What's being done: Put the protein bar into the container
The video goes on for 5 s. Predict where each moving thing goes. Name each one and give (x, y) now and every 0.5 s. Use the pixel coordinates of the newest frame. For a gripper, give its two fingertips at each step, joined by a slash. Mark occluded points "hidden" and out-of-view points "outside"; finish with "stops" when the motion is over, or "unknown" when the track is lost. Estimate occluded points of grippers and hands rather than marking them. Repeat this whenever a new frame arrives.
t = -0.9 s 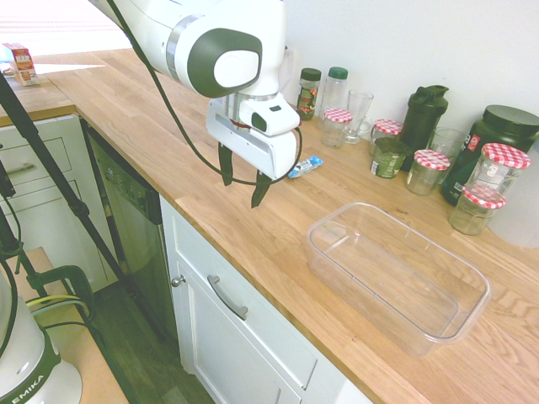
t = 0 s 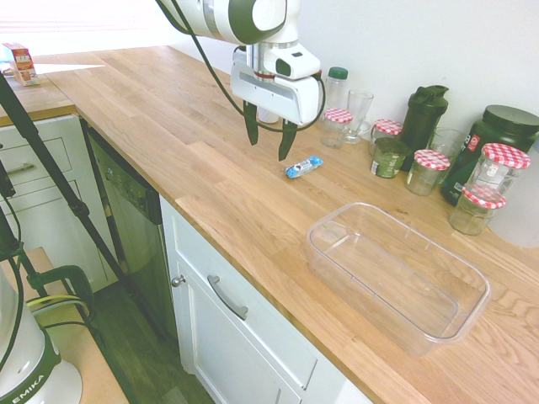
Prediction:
blue and white protein bar: (304, 167) (304, 167) (304, 167) (304, 167) (304, 167) (304, 167) (304, 166) (305, 166) (322, 181) (340, 197) (358, 213)
gripper: (282, 157)/(256, 142) (294, 162)/(269, 150) (297, 169)/(273, 157) (303, 170)/(279, 158) (304, 171)/(282, 159) (304, 174)/(282, 163) (301, 171)/(288, 164) (297, 168)/(292, 165) (310, 136)/(305, 134) (321, 151)/(315, 146) (350, 221)/(344, 214)

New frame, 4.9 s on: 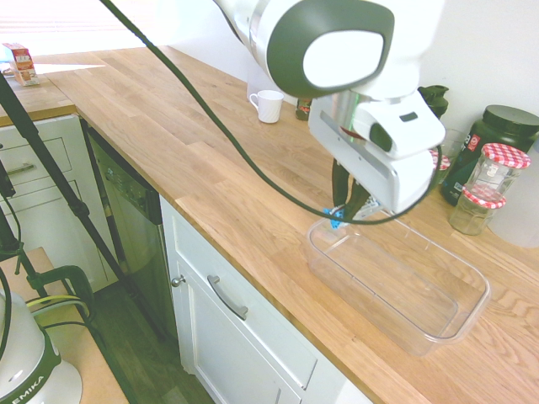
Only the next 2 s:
blue and white protein bar: (355, 210) (381, 229) (391, 244) (391, 257) (392, 271)
gripper: (346, 213)/(340, 206) (375, 238)/(369, 231) (385, 255)/(379, 248) (383, 273)/(378, 266) (384, 277)/(379, 270)

